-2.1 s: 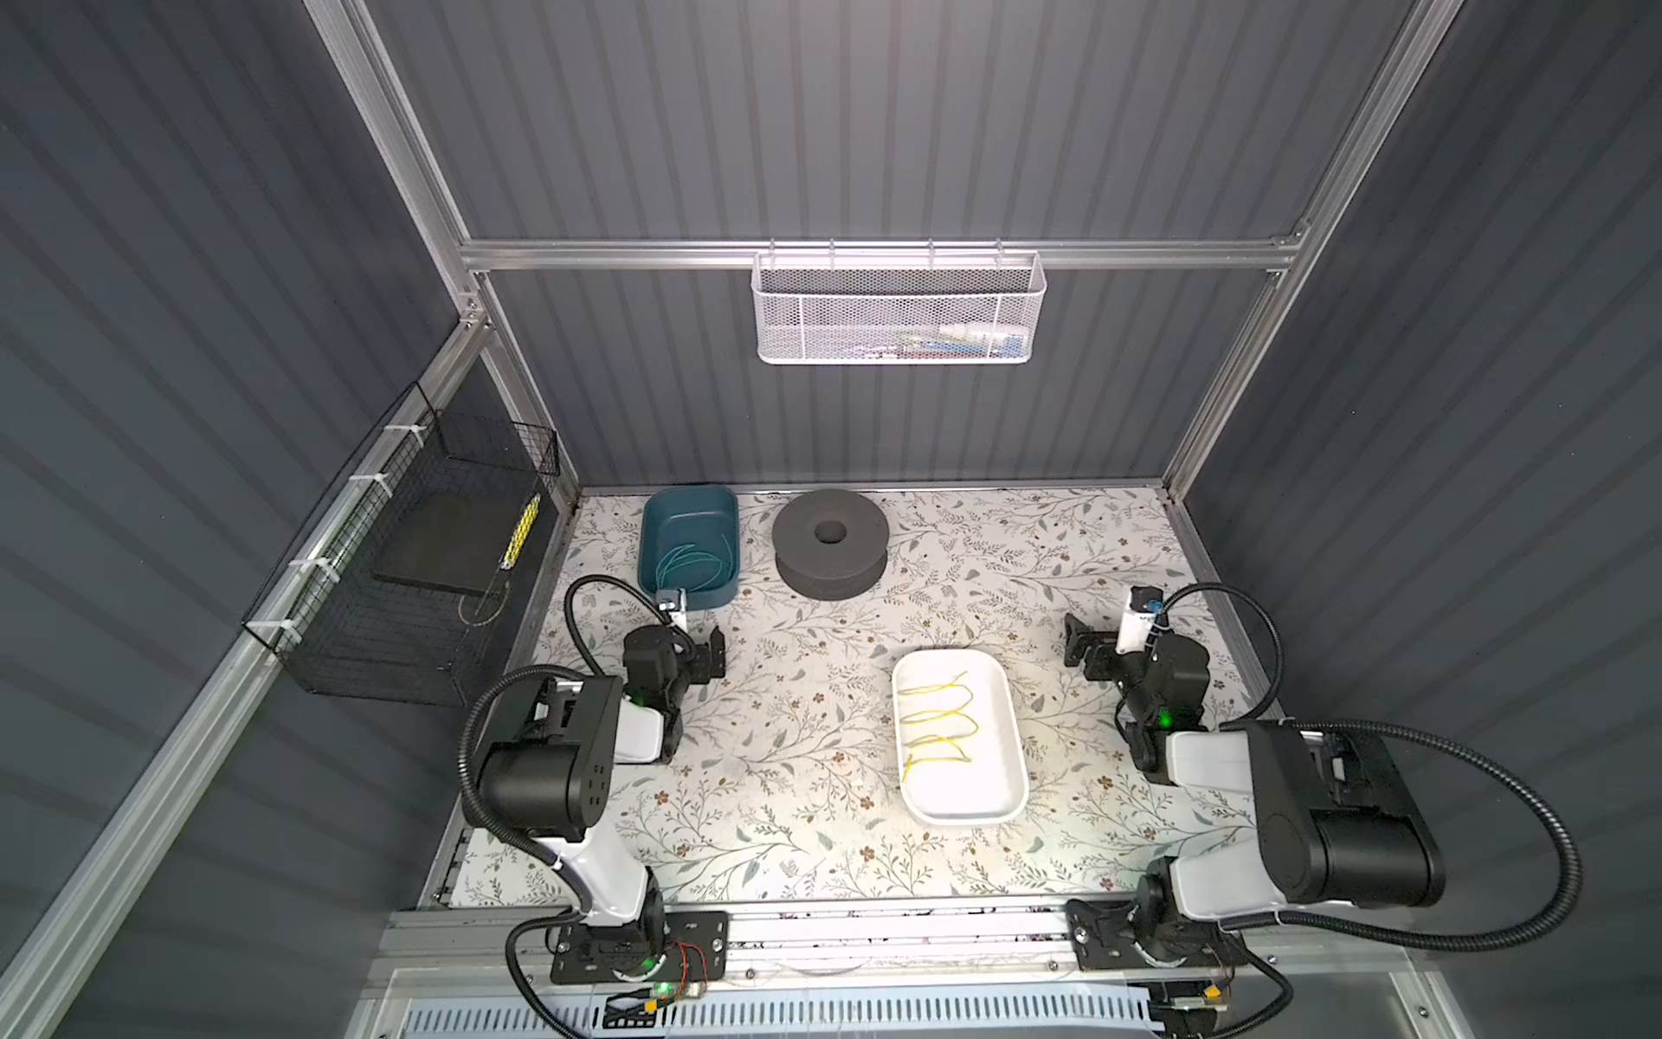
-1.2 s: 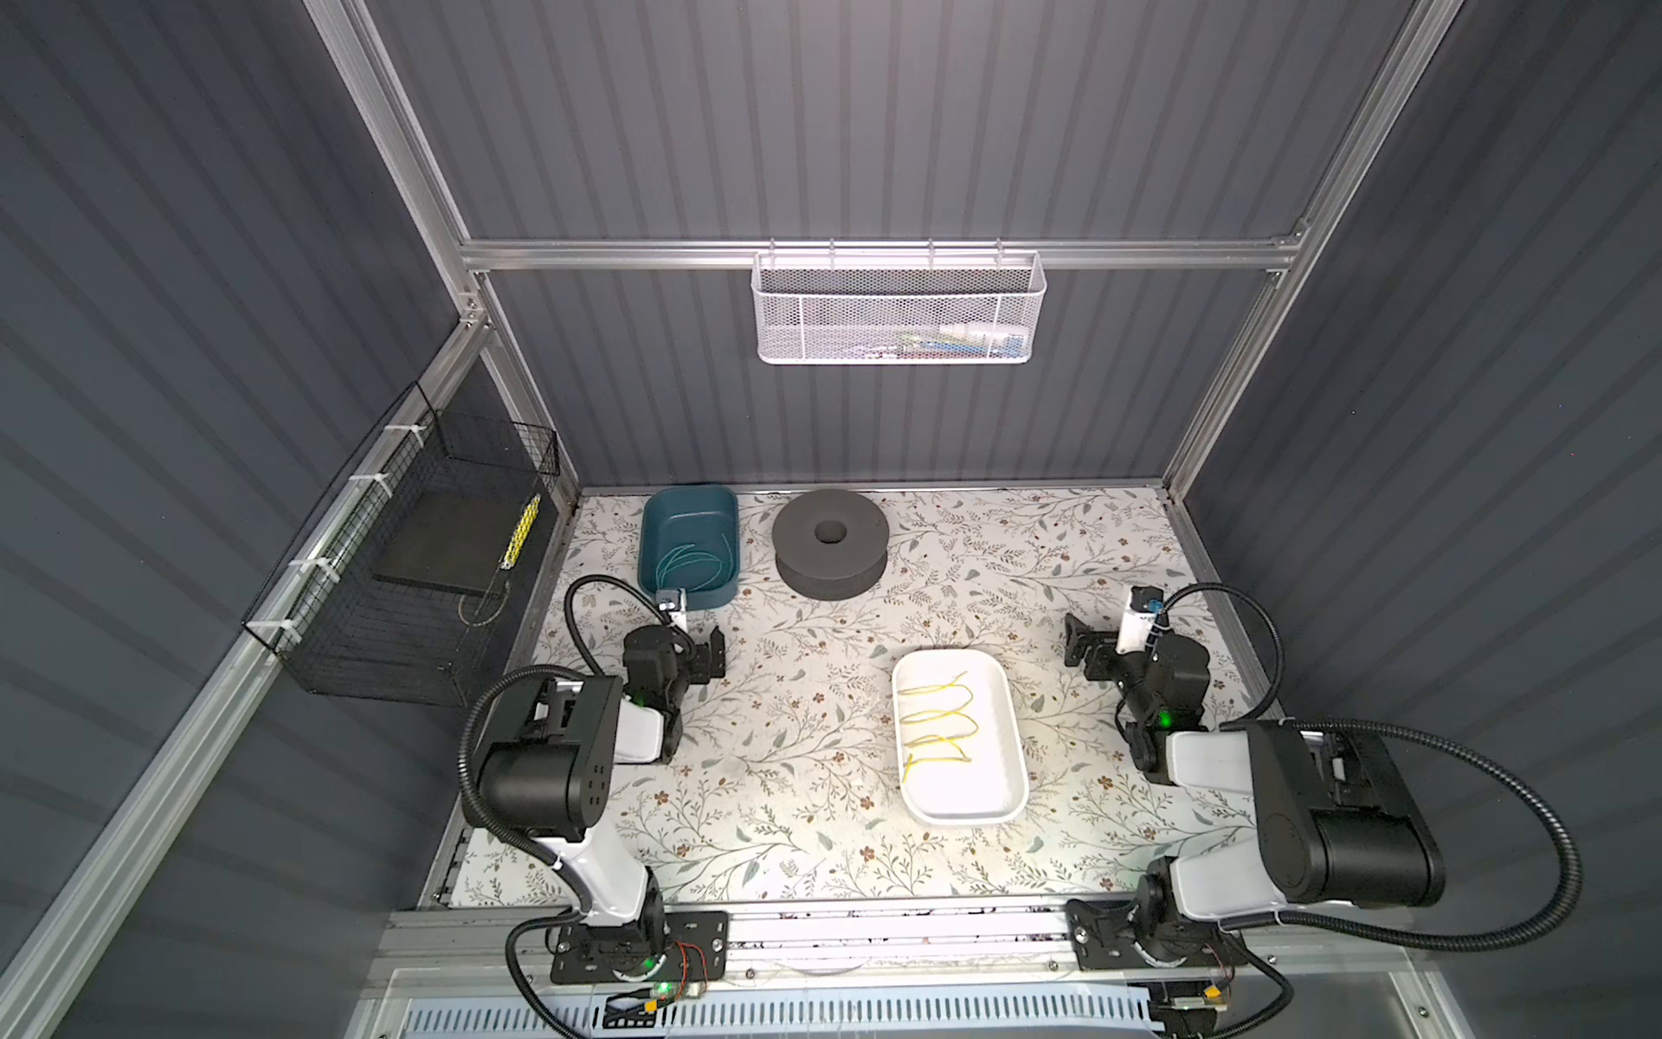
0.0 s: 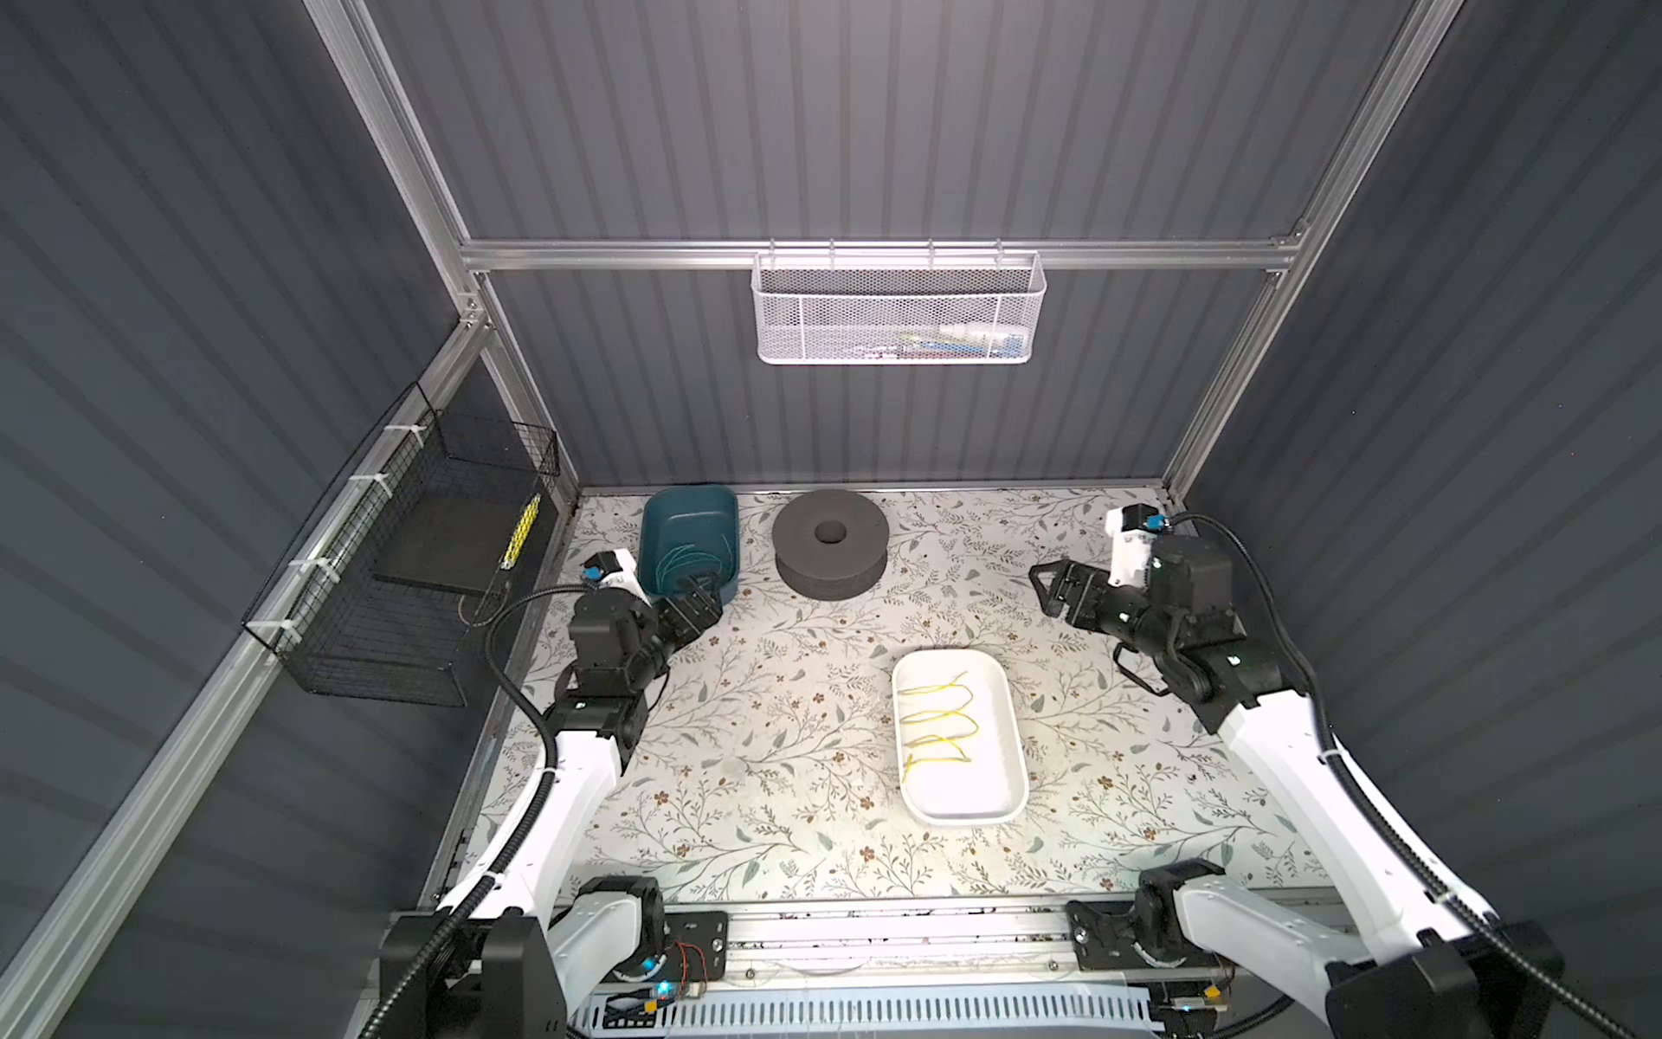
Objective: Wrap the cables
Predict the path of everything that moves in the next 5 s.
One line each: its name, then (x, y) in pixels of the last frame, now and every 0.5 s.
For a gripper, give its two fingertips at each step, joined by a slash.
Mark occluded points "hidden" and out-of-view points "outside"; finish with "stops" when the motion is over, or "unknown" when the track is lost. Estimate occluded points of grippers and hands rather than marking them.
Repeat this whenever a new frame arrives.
white plastic tray: (958, 735) (958, 735) (959, 735) (961, 734) (959, 671) (959, 611) (960, 576) (961, 542) stops
yellow cable: (938, 725) (938, 725) (938, 725) (940, 724) (940, 668) (942, 612) (946, 579) (950, 547) stops
robot's left gripper: (666, 599)/(712, 569) (696, 639)/(728, 599) (778, 652)/(816, 625) (776, 650)/(816, 626) (773, 651)/(816, 628) (768, 647)/(814, 628) (766, 650)/(813, 631) (765, 649)/(813, 630) (765, 651)/(813, 632) (743, 626)/(795, 608) (708, 630)/(762, 606)
robot's right gripper: (1033, 567)/(1079, 575) (1014, 686)/(1032, 687) (1007, 727)/(1024, 728) (1008, 729)/(1015, 729) (1001, 676)/(1003, 676) (1011, 582)/(1013, 583) (1012, 539)/(1014, 539) (1007, 527)/(1010, 528) (1011, 516)/(1026, 518) (1022, 525)/(1068, 537) (1023, 565)/(1049, 581)

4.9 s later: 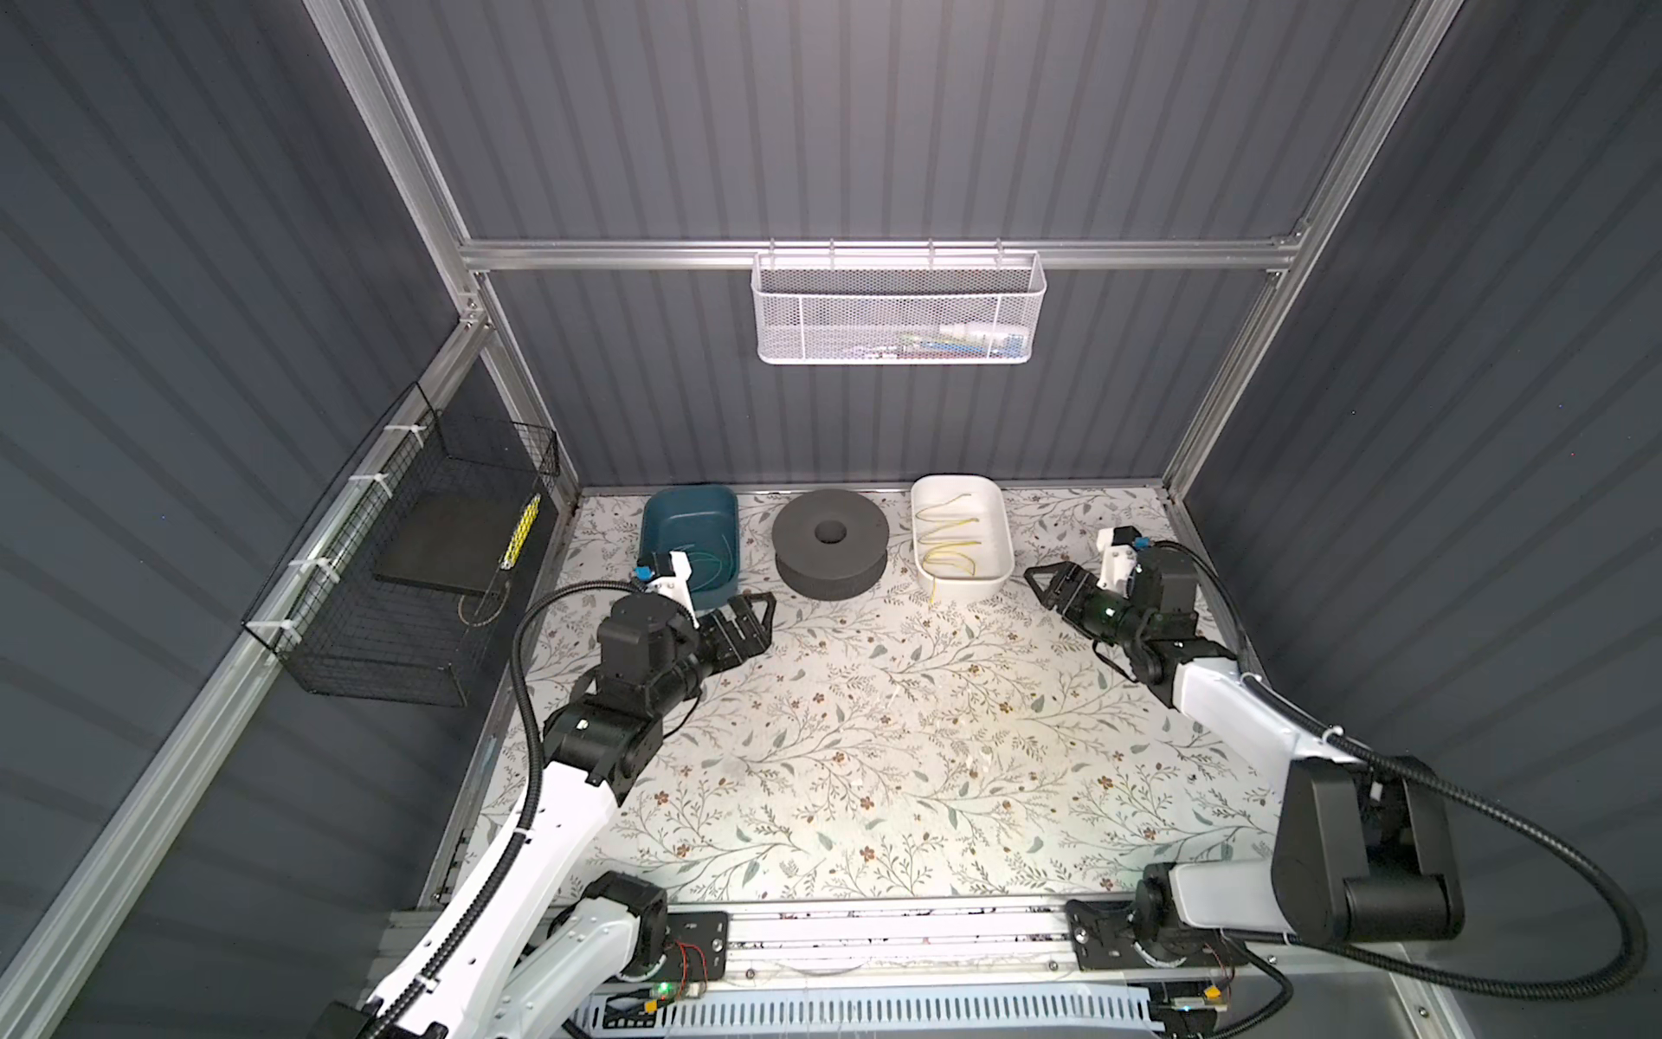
dark gray spool: (831, 543) (831, 543) (831, 543) (831, 543) (831, 543) (826, 538) (823, 530) (826, 526) (863, 610) (888, 687) (888, 712)
robot's left gripper: (718, 619)/(773, 598) (696, 669)/(745, 637) (710, 669)/(750, 639) (713, 668)/(744, 635) (711, 665)/(742, 632) (711, 655)/(742, 622) (706, 648)/(738, 616) (697, 633)/(734, 600) (701, 635)/(741, 603) (739, 648)/(775, 620) (770, 659)/(810, 635)
robot's right gripper: (1027, 571)/(1051, 586) (980, 597)/(1007, 612) (898, 587)/(918, 599) (862, 561)/(880, 580) (845, 559)/(855, 572) (838, 554)/(841, 558) (833, 546)/(834, 546) (839, 530)/(840, 531) (885, 610)/(885, 610) (920, 710)/(920, 711) (923, 747)/(928, 757)

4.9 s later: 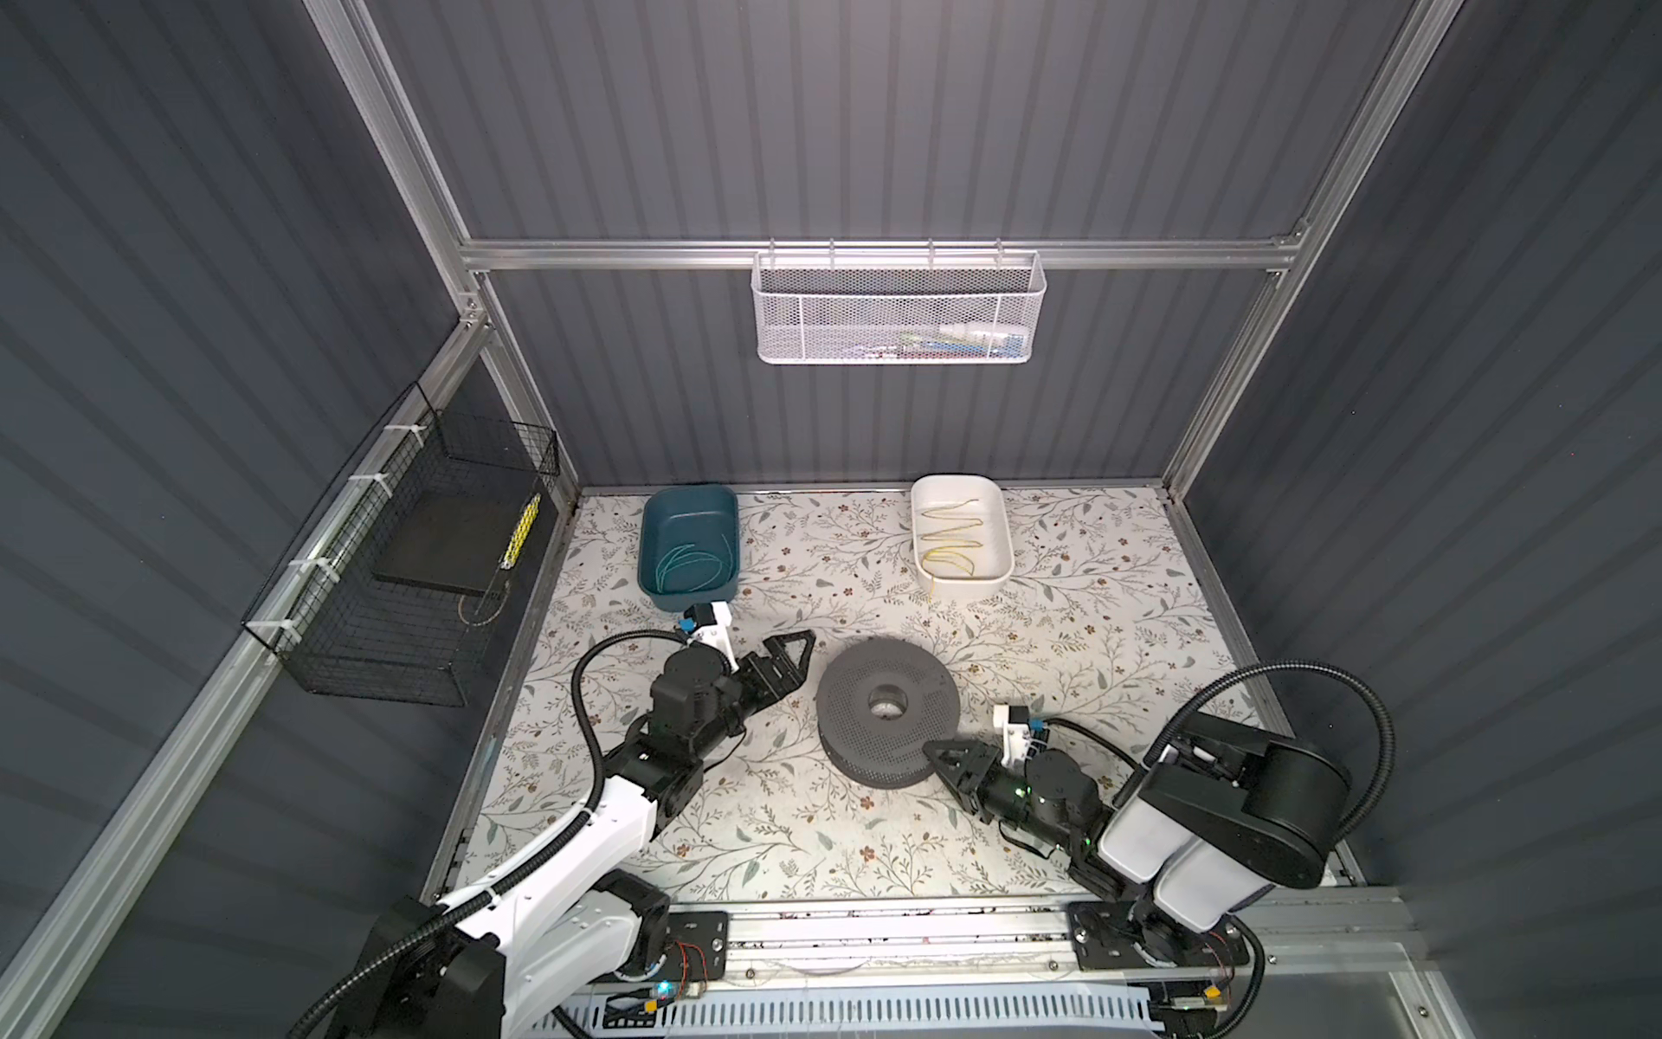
robot's left gripper: (770, 658)/(810, 635) (764, 652)/(807, 630) (770, 648)/(814, 625) (776, 631)/(821, 608) (771, 638)/(818, 615) (756, 653)/(804, 630) (747, 655)/(797, 634) (720, 666)/(772, 637) stops
robot's right gripper: (922, 745)/(926, 755) (934, 735)/(940, 750) (970, 752)/(999, 778) (985, 752)/(1026, 774) (949, 642)/(986, 648) (887, 638)/(907, 637) (914, 609)/(942, 609) (990, 489)/(1011, 503) (974, 504)/(982, 522) (975, 493)/(979, 506) (968, 495)/(969, 503)

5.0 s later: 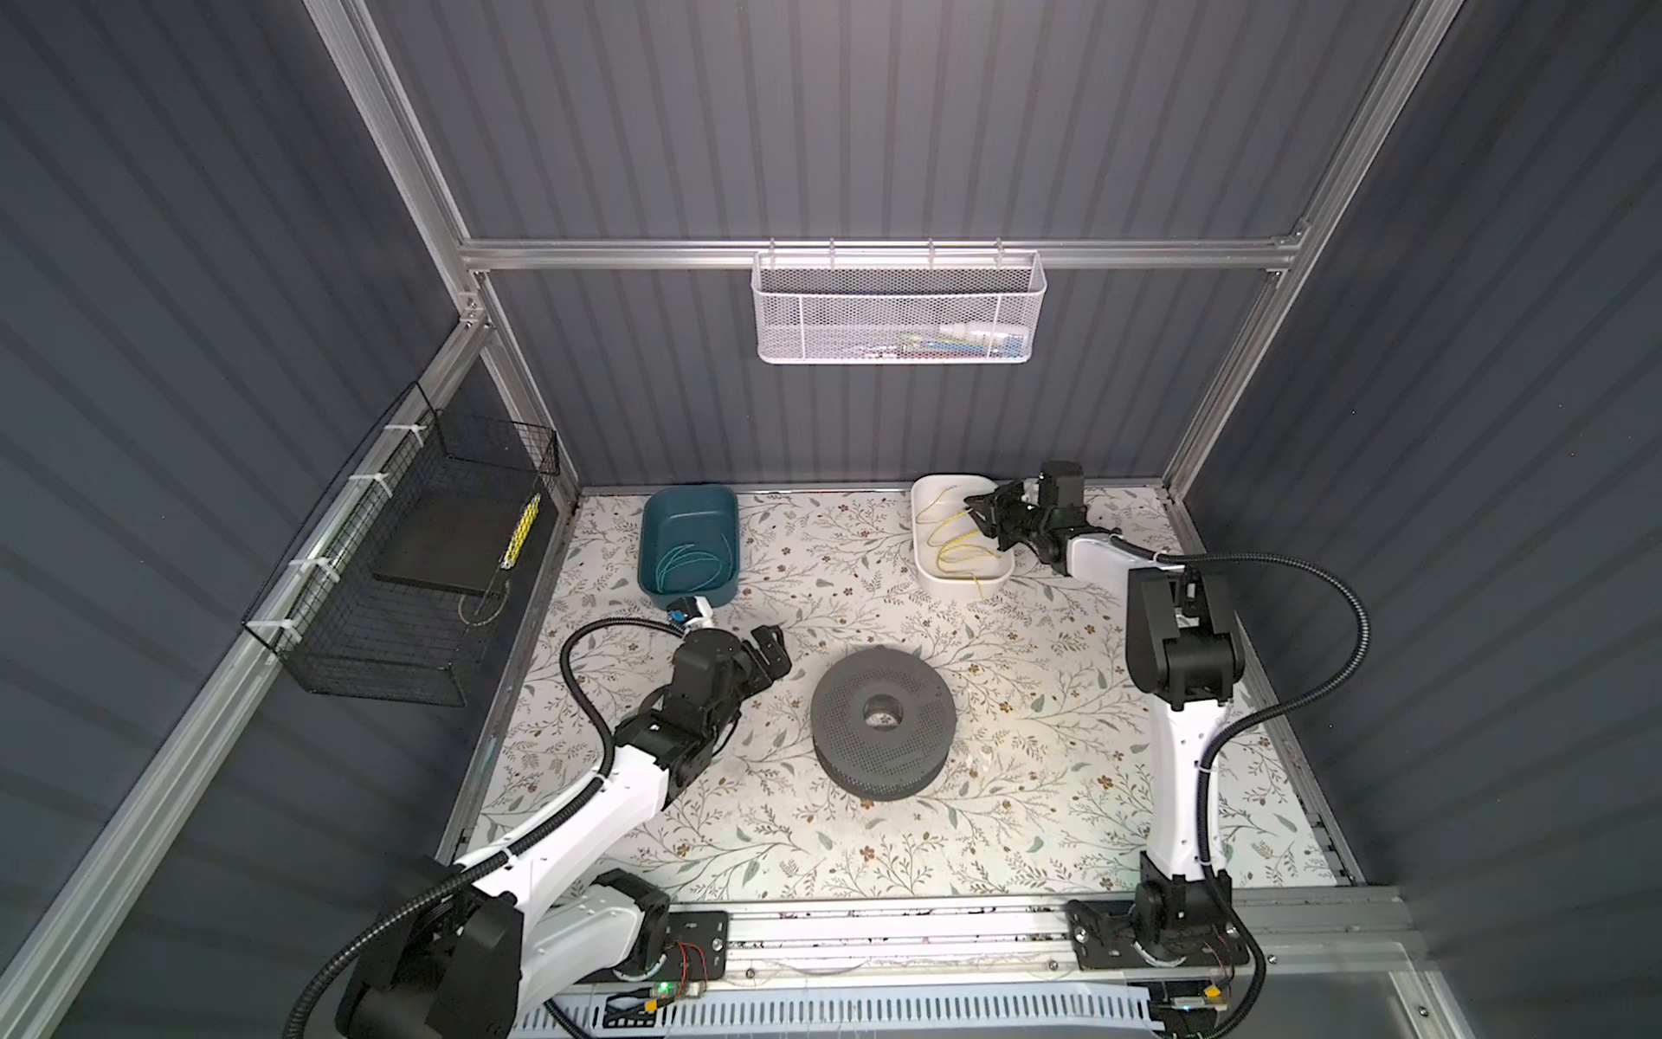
yellow cable: (953, 535) (947, 506) (927, 527) (918, 568) (914, 595) (901, 608) (902, 607) (907, 602) (911, 597) (930, 587) (927, 590)
robot's left gripper: (726, 659)/(779, 631) (723, 651)/(777, 623) (741, 592)/(789, 575) (792, 592)/(829, 594) (846, 588)/(885, 597) (862, 571)/(875, 573) (831, 567)/(833, 567) (811, 583)/(814, 582) (794, 580)/(796, 580) (761, 552)/(799, 552) (933, 629)/(968, 668)
robot's right gripper: (968, 495)/(969, 503) (962, 483)/(962, 484) (959, 452)/(960, 452) (929, 563)/(930, 563) (928, 594)/(928, 594) (910, 606)/(910, 606) (931, 601)/(932, 601) (959, 585)/(959, 585) (951, 584)/(951, 585) (972, 575)/(973, 575) (965, 582)/(966, 582)

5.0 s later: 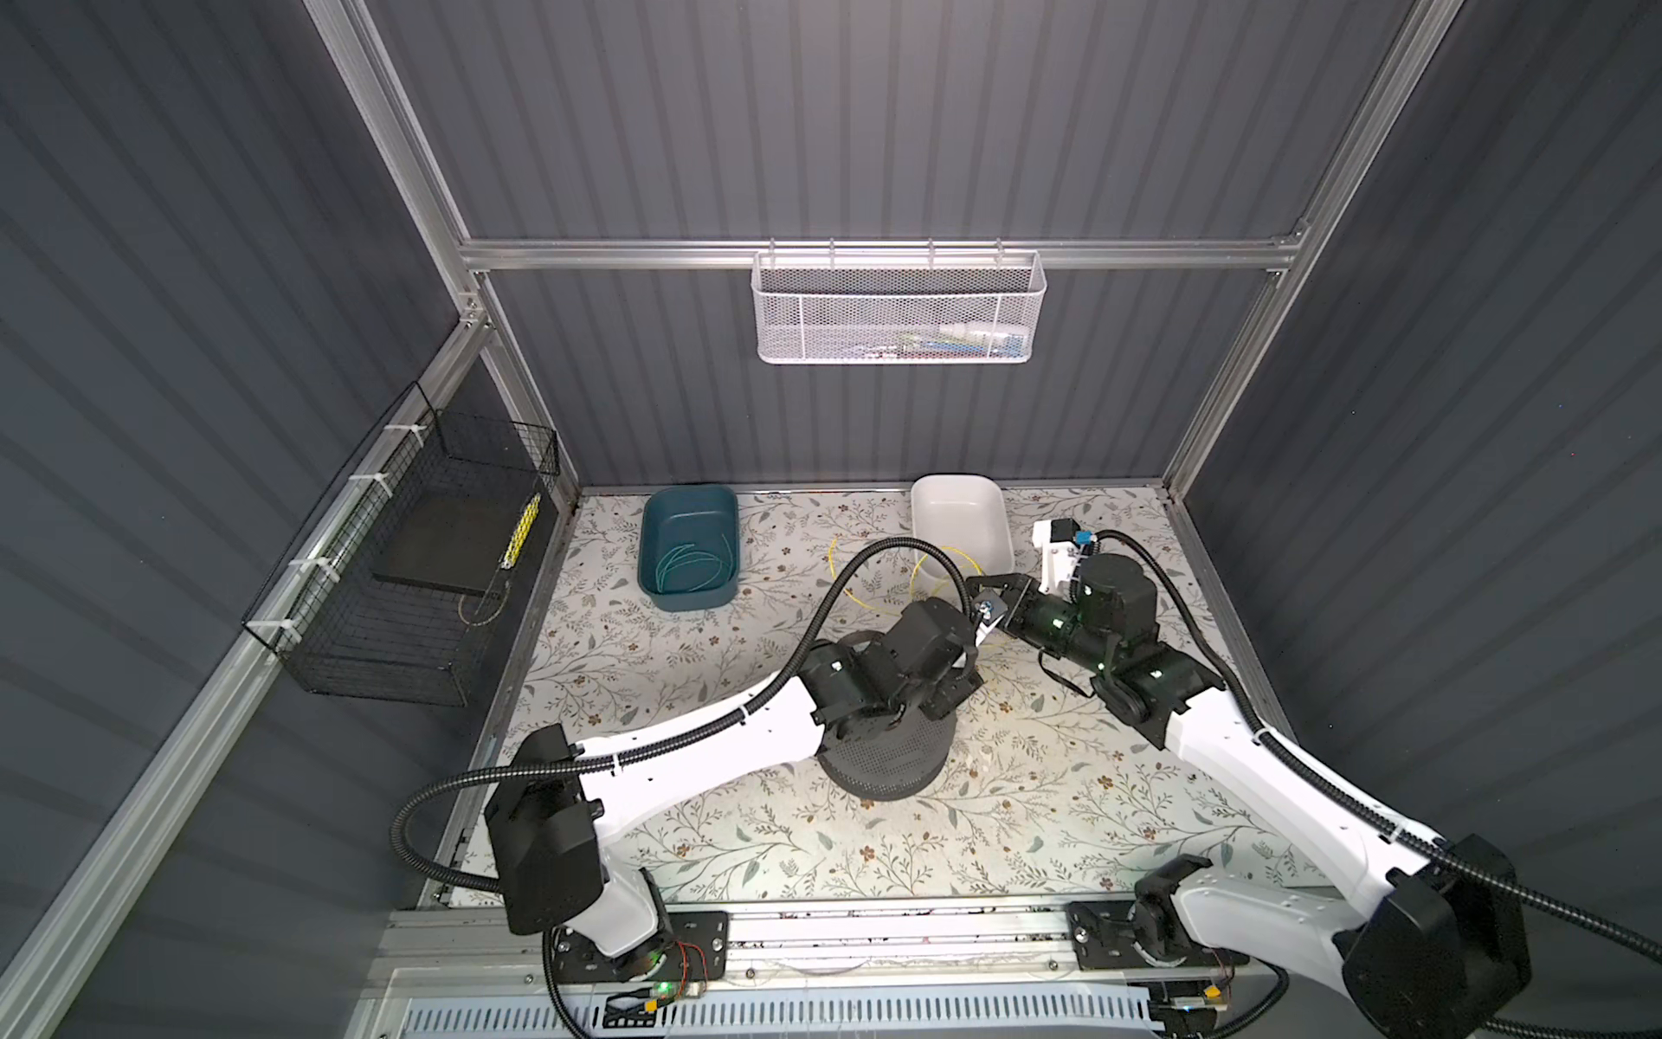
yellow cable: (927, 590) (929, 590) (921, 601) (908, 604) (905, 612) (901, 620) (899, 627) (901, 631) (903, 636) (914, 628) (992, 561)
robot's left gripper: (933, 629)/(968, 669) (916, 629)/(942, 664) (914, 635)/(935, 676) (932, 634)/(945, 659) (929, 630)/(948, 669) (937, 639)/(944, 655) (935, 647)/(937, 649) (925, 645)/(926, 647) (925, 634)/(927, 636) (923, 635)/(924, 637) (903, 656)/(905, 658)
robot's right gripper: (965, 582)/(966, 582) (967, 590)/(967, 590) (961, 596)/(962, 596) (951, 603)/(951, 603) (948, 609)/(948, 609) (938, 618)/(938, 618) (935, 623)/(935, 623) (960, 606)/(973, 609) (951, 619)/(960, 624) (955, 616)/(955, 616) (1064, 523)/(1064, 523)

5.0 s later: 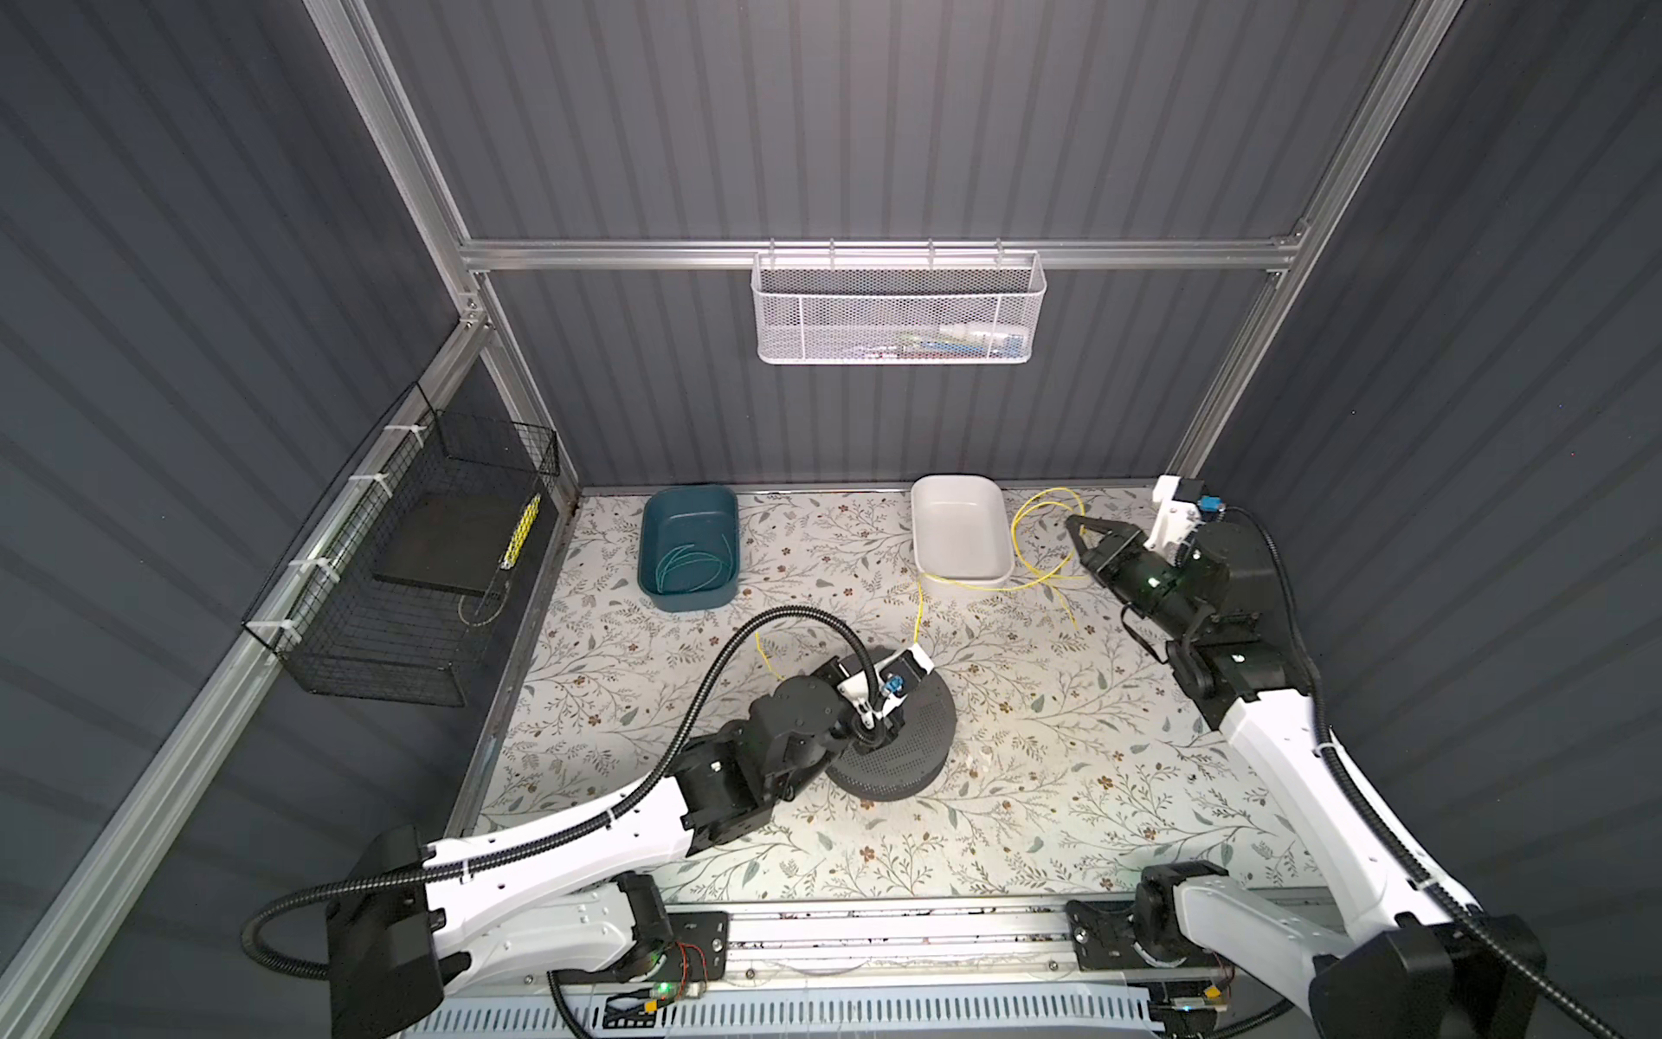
yellow cable: (992, 561) (1057, 532) (1047, 540) (1035, 548) (1005, 560) (976, 577) (962, 592) (957, 597) (957, 587) (958, 579) (982, 558)
robot's left gripper: (903, 656)/(905, 658) (880, 673)/(881, 676) (870, 677)/(872, 679) (833, 659)/(861, 689) (931, 561)/(968, 607) (1004, 584)/(1021, 617) (1000, 575)/(1016, 601) (1011, 593)/(1013, 595) (969, 601)/(971, 603) stops
robot's right gripper: (1064, 523)/(1064, 523) (1147, 474)/(1147, 474) (1132, 484)/(1132, 484) (1125, 497)/(1125, 497) (1051, 518)/(1051, 518) (1031, 538)/(1031, 538) (1027, 546)/(1027, 546) (1018, 549)/(1019, 549) (1072, 543)/(1089, 552) (999, 588)/(1010, 597) (1013, 572)/(1014, 572)

